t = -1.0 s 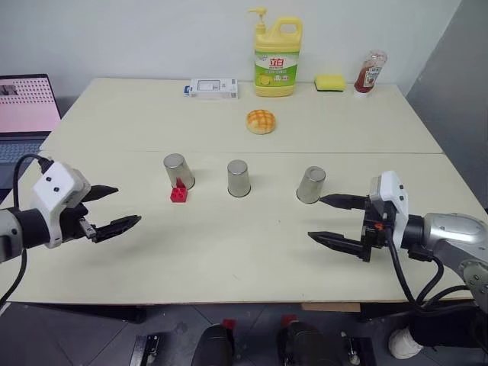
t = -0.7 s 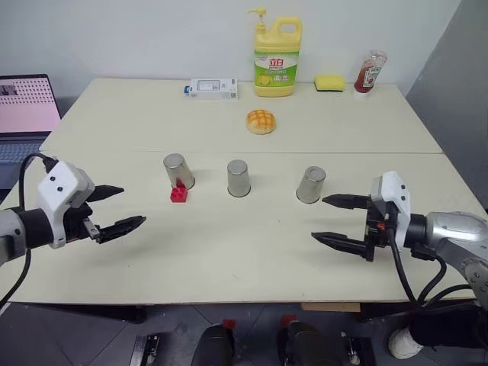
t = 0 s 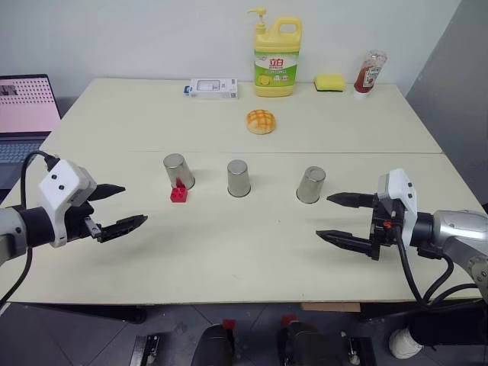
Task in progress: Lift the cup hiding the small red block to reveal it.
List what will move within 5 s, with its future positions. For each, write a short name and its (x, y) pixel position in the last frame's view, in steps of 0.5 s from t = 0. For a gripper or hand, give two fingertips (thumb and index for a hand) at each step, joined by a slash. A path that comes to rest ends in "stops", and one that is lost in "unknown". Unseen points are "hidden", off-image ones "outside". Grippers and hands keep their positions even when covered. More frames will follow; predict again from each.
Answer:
small red block: (178, 195) (178, 195) (178, 195) hidden hidden hidden hidden hidden hidden (239, 184) (238, 184)
steel cup: (179, 172) (179, 172) (179, 172) (171, 191) hidden (239, 178) (239, 178) (239, 178) (241, 172) (246, 156) (255, 167)
steel cup: (239, 178) (239, 178) (239, 178) (239, 178) (181, 179) (166, 176) stops
left gripper: (126, 188)/(148, 217) (124, 183)/(147, 210) (123, 183)/(146, 211) (122, 184)/(145, 211) (124, 186)/(146, 213) (136, 182)/(158, 210) (141, 182)/(161, 211) (144, 184)/(163, 213) (145, 186)/(164, 214) (148, 184)/(167, 212) (151, 184)/(170, 213)
right gripper: (326, 198)/(316, 232) (326, 199)/(315, 233) (326, 199)/(315, 233) (326, 199)/(315, 233) (326, 199)/(315, 233) (320, 192)/(308, 226) (287, 179)/(272, 206) (252, 170)/(235, 189) (241, 161)/(224, 174) (249, 145)/(233, 157) (266, 124)/(245, 140)
hand on the left: outside outside (203, 159)/(182, 144) (184, 199)/(159, 175) outside (336, 130)/(334, 140) outside outside outside outside outside
hand on the right: outside outside outside (303, 93)/(292, 98) (188, 172)/(167, 185) (258, 79)/(244, 82) outside outside outside outside outside

